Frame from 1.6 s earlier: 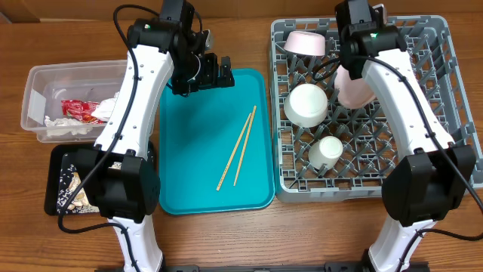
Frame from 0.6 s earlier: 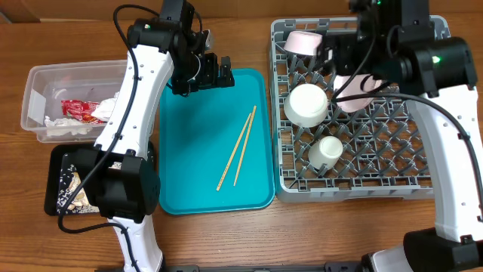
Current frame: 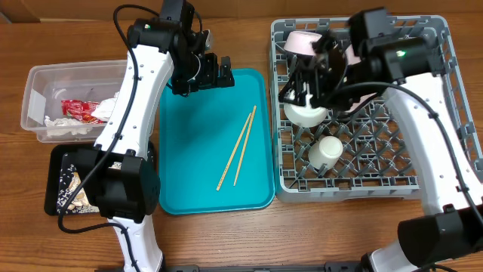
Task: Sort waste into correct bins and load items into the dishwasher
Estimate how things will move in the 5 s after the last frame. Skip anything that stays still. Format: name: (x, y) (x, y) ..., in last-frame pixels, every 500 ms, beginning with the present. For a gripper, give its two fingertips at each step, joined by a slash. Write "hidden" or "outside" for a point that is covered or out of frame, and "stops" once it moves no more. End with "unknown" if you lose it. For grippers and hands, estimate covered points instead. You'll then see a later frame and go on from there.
robot's left gripper: (199, 89)/(233, 83) (199, 89)/(233, 83) (199, 89)/(233, 83) (188, 72)/(222, 66) (81, 80)/(113, 57) (71, 89)/(101, 63) stops
robot's right gripper: (279, 101)/(308, 103) (232, 134)/(255, 131) (229, 138)/(245, 140) (234, 145)/(239, 146) (223, 149)/(237, 152) (226, 144)/(241, 148) (227, 147)/(241, 151) (232, 146)/(238, 148) (236, 145)/(237, 145) (233, 139)/(237, 141) (236, 140)/(236, 141)

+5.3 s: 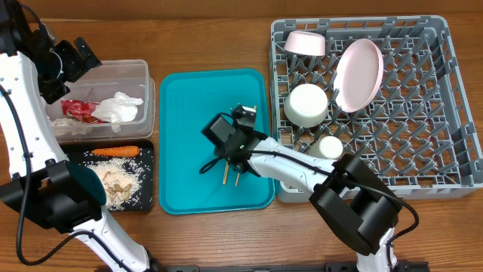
wooden chopstick: (232, 144) (223, 134) (287, 109) (341, 115) (340, 123) stops
robot's right gripper: (233, 138)/(233, 138) (224, 130)/(225, 130) (289, 101)/(289, 101) (350, 104)/(351, 104) (356, 100)/(359, 100) (296, 93)/(298, 93) (207, 137)/(235, 131) (205, 149)/(225, 146) (234, 135)/(246, 137) (240, 135)/(250, 138) (242, 137)/(250, 139)

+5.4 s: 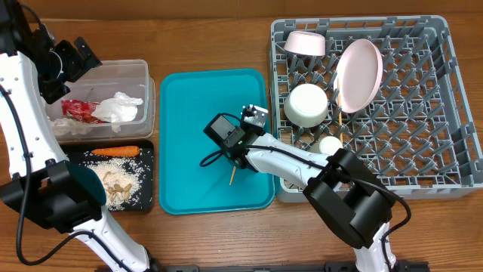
wooden chopstick: (241, 145) (241, 145) (241, 145) (241, 145) (241, 145) (241, 145) (241, 145) (253, 140) (306, 134) (349, 127) (352, 126)
robot's right gripper: (243, 135)/(253, 138) (243, 136)/(251, 138) (241, 134)/(247, 135) (241, 134)/(247, 136) (242, 134)/(246, 135) (244, 135)/(244, 135) (244, 137)/(244, 137) (247, 126)/(247, 126) (315, 118)/(315, 118) (360, 112)/(361, 112) (349, 116)/(349, 116)

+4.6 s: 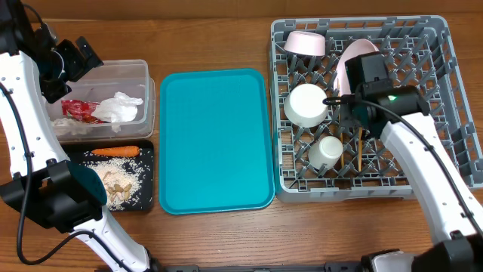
wooden chopstick: (361, 125) (349, 127) (343, 135) stops
robot's right gripper: (359, 112)/(360, 112) (347, 118)/(347, 118) (336, 122)/(355, 119) (337, 119)/(359, 116) (306, 90)/(343, 88) (302, 91)/(339, 89) (302, 91)/(339, 89) (302, 91)/(339, 89) (334, 68)/(380, 65) (395, 117)/(450, 117) (380, 137)/(428, 137)

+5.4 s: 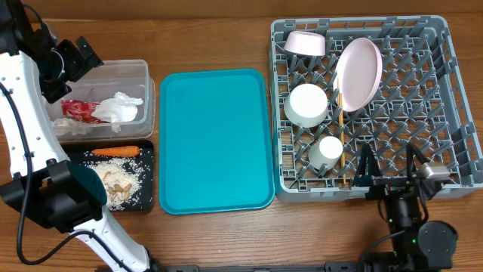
robot's left gripper: (73, 89)/(102, 63) (73, 89)/(102, 63) (73, 89)/(102, 63) (73, 89)/(102, 63) (73, 89)/(102, 63) (73, 89)/(102, 63) (75, 78)/(108, 53) (77, 66)/(125, 48) (100, 116)/(148, 102) (122, 146)/(163, 134) (144, 156)/(172, 141)
robot's right gripper: (363, 144)/(404, 143) (359, 145)/(397, 142) (348, 151)/(385, 150) stops

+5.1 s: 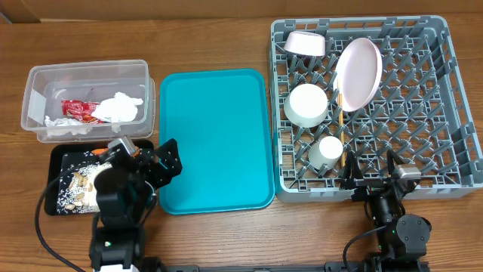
robot's left gripper: (145, 155)/(172, 141) (149, 162)/(176, 151) (142, 169)/(175, 163) (145, 161)/(183, 164) (141, 157)/(182, 162) stops

